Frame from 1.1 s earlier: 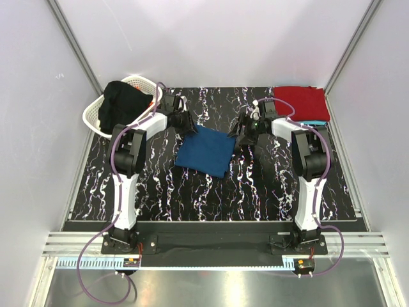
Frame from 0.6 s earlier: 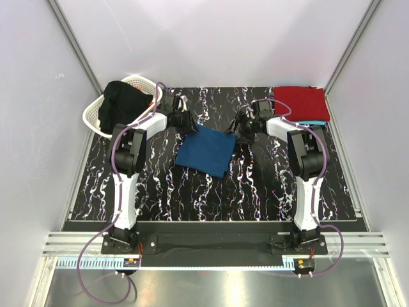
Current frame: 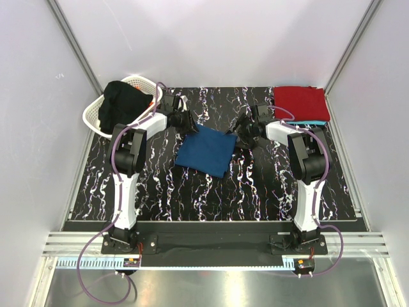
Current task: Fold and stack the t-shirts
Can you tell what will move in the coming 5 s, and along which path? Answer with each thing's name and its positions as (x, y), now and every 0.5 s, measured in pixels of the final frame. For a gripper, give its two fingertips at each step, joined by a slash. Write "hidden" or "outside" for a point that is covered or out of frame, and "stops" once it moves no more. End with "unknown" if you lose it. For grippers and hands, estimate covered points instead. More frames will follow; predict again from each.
folded dark blue t-shirt: (206, 151) (206, 151) (206, 150) (208, 149) (223, 146) (252, 134) (276, 121) (287, 109) (296, 101) (299, 97) (299, 97)
left gripper: (195, 134)/(199, 131) (195, 134)/(198, 131) (193, 134)/(197, 132) (191, 134)/(194, 132) (186, 151)/(189, 149) (185, 154)/(188, 152) stops
right gripper: (227, 133)/(236, 144) (227, 135)/(235, 142) (229, 138)/(234, 141) (231, 135)/(234, 137) (245, 131)/(248, 133) (265, 118)/(267, 120) (282, 103)/(285, 106) (291, 87)/(294, 90) (300, 77)/(302, 79) (309, 70)/(312, 73) (309, 72)/(312, 75)

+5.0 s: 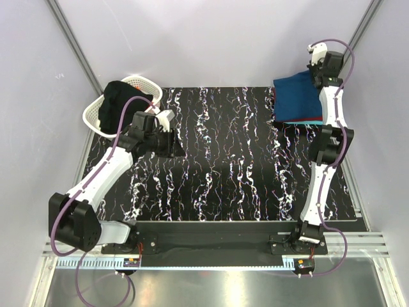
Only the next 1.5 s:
left gripper: (183, 156)/(186, 154) (182, 153)/(185, 151) (172, 141)/(181, 133) (165, 153)/(178, 141)
right gripper: (309, 72)/(312, 74) (304, 81)/(312, 83) (284, 108)/(296, 119) (272, 136)/(287, 149)

